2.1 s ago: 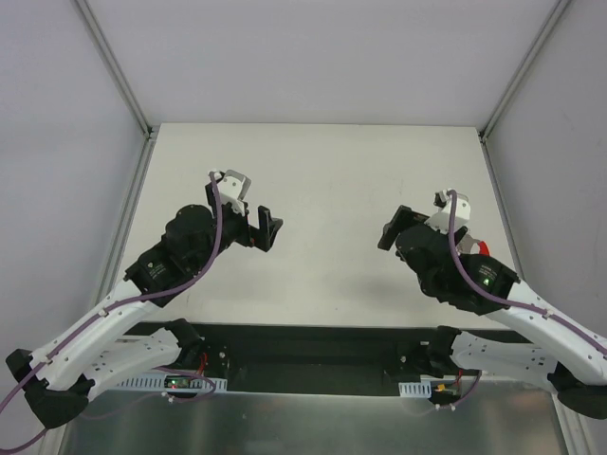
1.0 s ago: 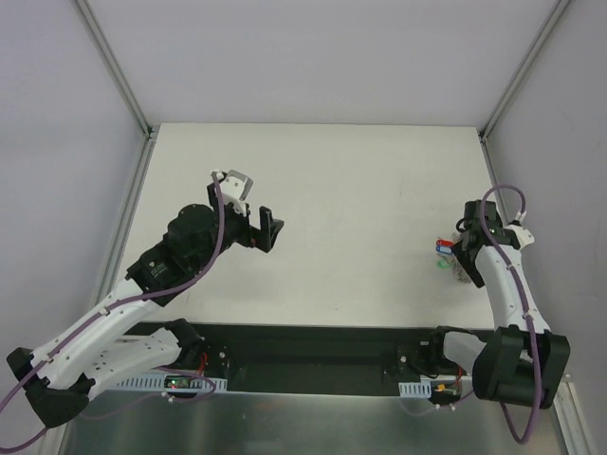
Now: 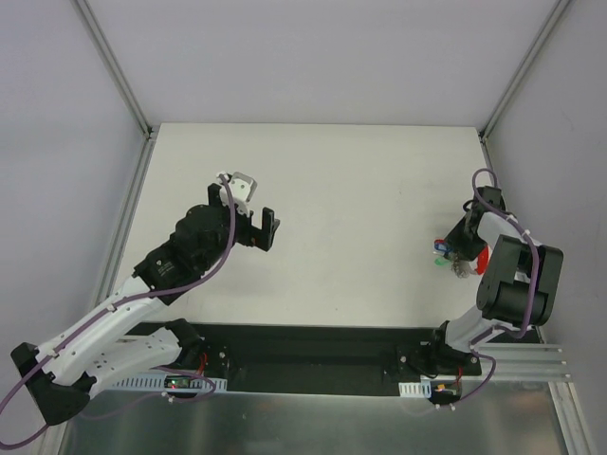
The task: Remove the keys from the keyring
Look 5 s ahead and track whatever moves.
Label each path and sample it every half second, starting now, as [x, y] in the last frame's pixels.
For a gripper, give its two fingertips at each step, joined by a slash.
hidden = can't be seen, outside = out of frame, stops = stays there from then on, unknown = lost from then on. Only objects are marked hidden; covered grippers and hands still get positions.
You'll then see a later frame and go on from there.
metal keyring holder with red handle: [469, 256] [428, 255] [387, 260] [384, 262] [384, 262] [376, 264] [360, 270] [356, 271] [357, 271] [355, 270] [352, 266]
key with red tag: [442, 242] hidden hidden hidden [382, 234] [370, 239] [345, 248] [339, 250] stops
key with blue tag: [441, 247] [415, 239] hidden [377, 239] [377, 238] [365, 243] [340, 252] [333, 254] stops
key with green tag: [442, 261] [413, 249] hidden [370, 240] [370, 240] [359, 245] [336, 255] [331, 260] stops
robot's left gripper: [245, 202]/[279, 219] [242, 200]/[277, 218] [242, 201]/[276, 219] [243, 201]/[277, 220] [242, 201]/[277, 220] [242, 201]/[277, 220] [243, 202]/[277, 220] [245, 203]/[279, 221] [248, 204]/[281, 222] [248, 204]/[282, 222] [253, 215]/[283, 228]
robot's right gripper: [450, 248]/[461, 257] [406, 242]/[416, 246] [354, 252]/[365, 252] [390, 234]/[404, 238] [385, 238]/[395, 241] [378, 242]/[381, 242] [345, 249]/[346, 249] [342, 250]/[346, 249] [359, 253]/[370, 252] [345, 255]/[358, 254] [347, 254]/[347, 254]

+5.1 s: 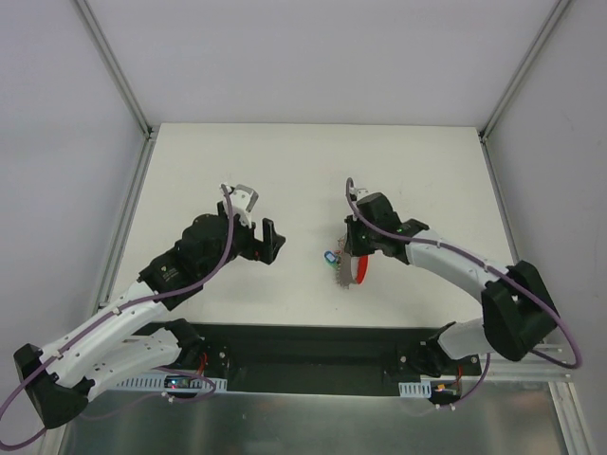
metal keyring holder with red handle: [351, 264] [338, 264] [332, 274] [329, 276] [327, 264] [324, 258] [321, 259] [321, 264] [320, 272] [316, 267] [307, 251]
key with red tag: [340, 252] [333, 265] [328, 280] [325, 284] [321, 273] [318, 267] [317, 267] [317, 269] [316, 264] [309, 250] [300, 235]
key with blue tag: [330, 257] [327, 275] [323, 289] [326, 297] [321, 287] [319, 281] [316, 281] [315, 283] [313, 278] [307, 265] [300, 251]
key with green tag: [332, 264] hidden hidden hidden [322, 285] hidden [320, 282] [319, 288] hidden hidden hidden
robot's left gripper: [257, 223]/[285, 236] [289, 230]/[308, 255] [310, 255]/[313, 286] [321, 263]/[319, 290] [322, 258]/[320, 288] [324, 257]/[321, 287] [323, 262]/[322, 277] [320, 270]/[319, 272] [317, 265]/[317, 267] [311, 252]/[311, 253] [301, 234]/[302, 235]
robot's right gripper: [346, 249]/[346, 249] [339, 251]/[339, 251] [337, 267]/[337, 267] [332, 267]/[332, 267] [331, 254]/[331, 253] [327, 249]/[327, 249] [324, 251]/[325, 250] [324, 252]/[324, 252] [327, 253]/[332, 246] [326, 273]/[338, 257] [316, 270]/[333, 252]

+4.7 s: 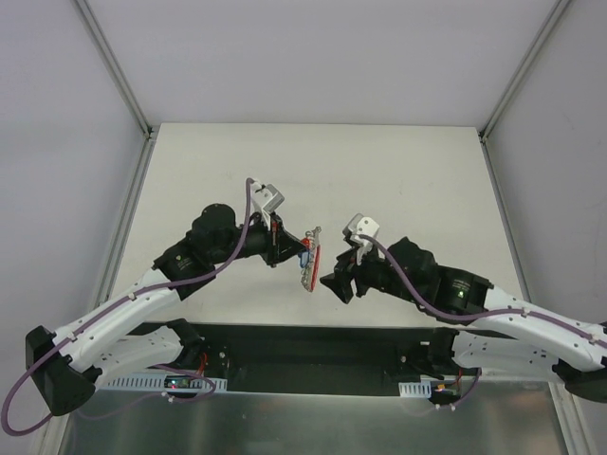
metal keyring holder with red handle: [312, 260] [303, 244] [302, 241] [303, 233] [322, 249] [319, 282] [310, 289] [315, 280] [306, 259] [298, 247] [298, 246]
key with red tag: [305, 243] [296, 229] [294, 225] [294, 228] [314, 255] [313, 292] [309, 303] [312, 290] [303, 272] [299, 257] [298, 255]
key with blue tag: [304, 258] [297, 246] [296, 243] [295, 245] [323, 266] [320, 296] [316, 305] [318, 291] [309, 271] [305, 253] [303, 252]
key with green tag: hidden hidden hidden hidden [336, 264] [333, 294] [328, 302] [330, 289] [318, 268] [311, 252] [311, 249]
robot's left gripper: [307, 244]/[308, 245] [298, 229]/[299, 229] [296, 226]/[297, 226] [295, 229]/[296, 230] [263, 230]/[278, 269] [291, 252]/[293, 289] [300, 272]/[297, 298] [300, 281]/[300, 284] [291, 260]/[292, 263] [286, 253]/[287, 255] [285, 252]/[286, 255]
robot's right gripper: [321, 278]/[337, 258] [306, 262]/[321, 247] [297, 261]/[317, 243] [312, 250]/[315, 247] [346, 271]/[347, 268] [338, 301]/[338, 297] [334, 303]/[334, 300] [332, 295]/[339, 274] [319, 263]/[329, 248] [295, 270]/[301, 255] [299, 261]/[303, 252]

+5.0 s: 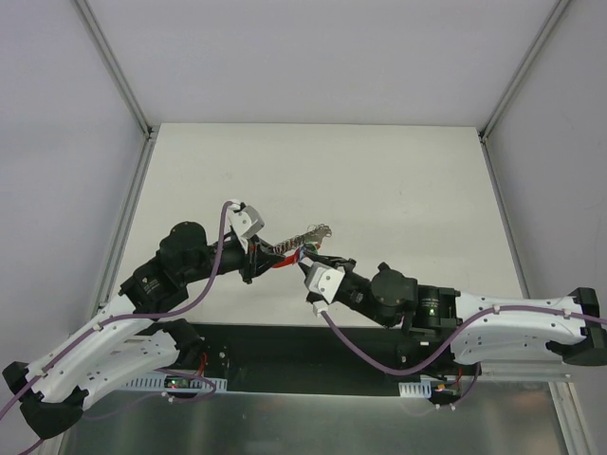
robot's right gripper: [299, 262]/[303, 253] [297, 265]/[300, 258] [290, 260]/[292, 254] [301, 240]/[304, 236] [315, 233]/[318, 229] [319, 244]/[324, 236] [321, 228]/[328, 221] [301, 239]/[305, 235] [303, 245]/[308, 241] [303, 245]/[310, 239] [298, 242]/[305, 236]

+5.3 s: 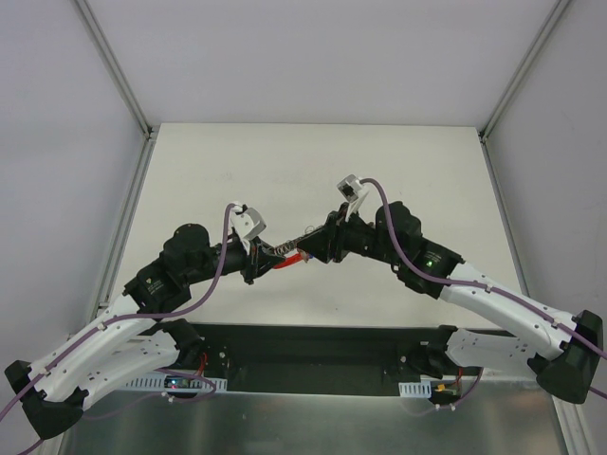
metal keyring holder with red handle: [297, 248] [297, 248] [300, 250] [303, 261] [302, 270] [306, 273] [310, 276] [309, 276] [305, 278] [308, 283] [307, 283]
key with red tag: [303, 255] [302, 253] [304, 255] [314, 263] [312, 271] hidden hidden [309, 274] hidden hidden hidden
key with blue tag: [310, 255] [310, 254] [314, 258] [323, 263] [321, 273] hidden hidden [318, 273] hidden hidden [316, 272]
robot's left gripper: [285, 254]/[287, 256] [286, 254]/[287, 256] [285, 246]/[292, 259] [281, 244]/[287, 266] [294, 249]/[297, 265] [299, 248]/[300, 268] [304, 247]/[304, 262] [307, 251]/[307, 262] [310, 260]/[309, 264] [309, 266]/[309, 267] [308, 267]/[308, 268]
robot's right gripper: [298, 243]/[304, 238] [302, 239]/[302, 239] [306, 239]/[306, 239] [313, 247]/[313, 247] [311, 258]/[311, 258] [310, 258]/[310, 258] [311, 258]/[311, 258] [310, 260]/[310, 259] [308, 263]/[308, 263] [309, 266]/[309, 265] [318, 266]/[319, 256]

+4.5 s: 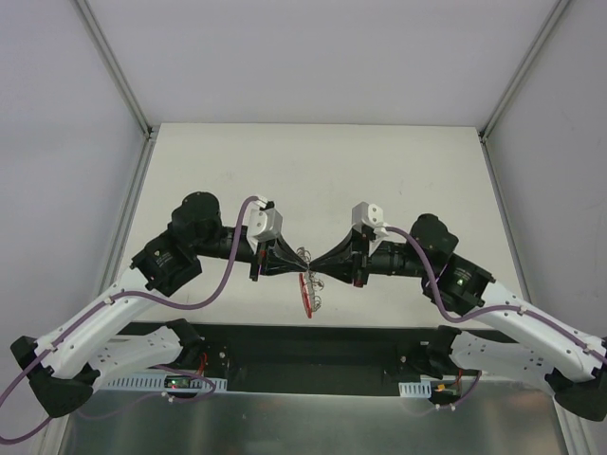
metal keyring holder with red handle: [308, 283] [307, 283] [318, 270] [323, 263] [317, 258] [319, 254] [328, 269] [319, 266] stops
key with red tag: hidden hidden [325, 261] [328, 258] hidden [332, 246] [327, 249] [329, 253] [328, 248] hidden hidden
key with blue tag: hidden [316, 272] [329, 262] [334, 254] hidden hidden hidden [334, 265] hidden hidden [331, 264]
robot's left gripper: [309, 266]/[309, 267] [308, 267]/[308, 268] [319, 255]/[319, 256] [325, 243]/[324, 245] [325, 242]/[325, 243] [325, 243]/[325, 245] [321, 246]/[321, 248] [321, 249]/[321, 251] [322, 250]/[322, 251] [323, 252]/[323, 253] [323, 255]/[323, 256]
robot's right gripper: [310, 266]/[310, 264] [319, 266]/[321, 256] [335, 278]/[340, 259] [333, 275]/[338, 256] [324, 268]/[328, 252] [335, 254]/[335, 253] [339, 248]/[339, 248] [336, 247]/[336, 247] [333, 241]/[333, 241] [328, 230]/[328, 230] [327, 230]/[333, 214]

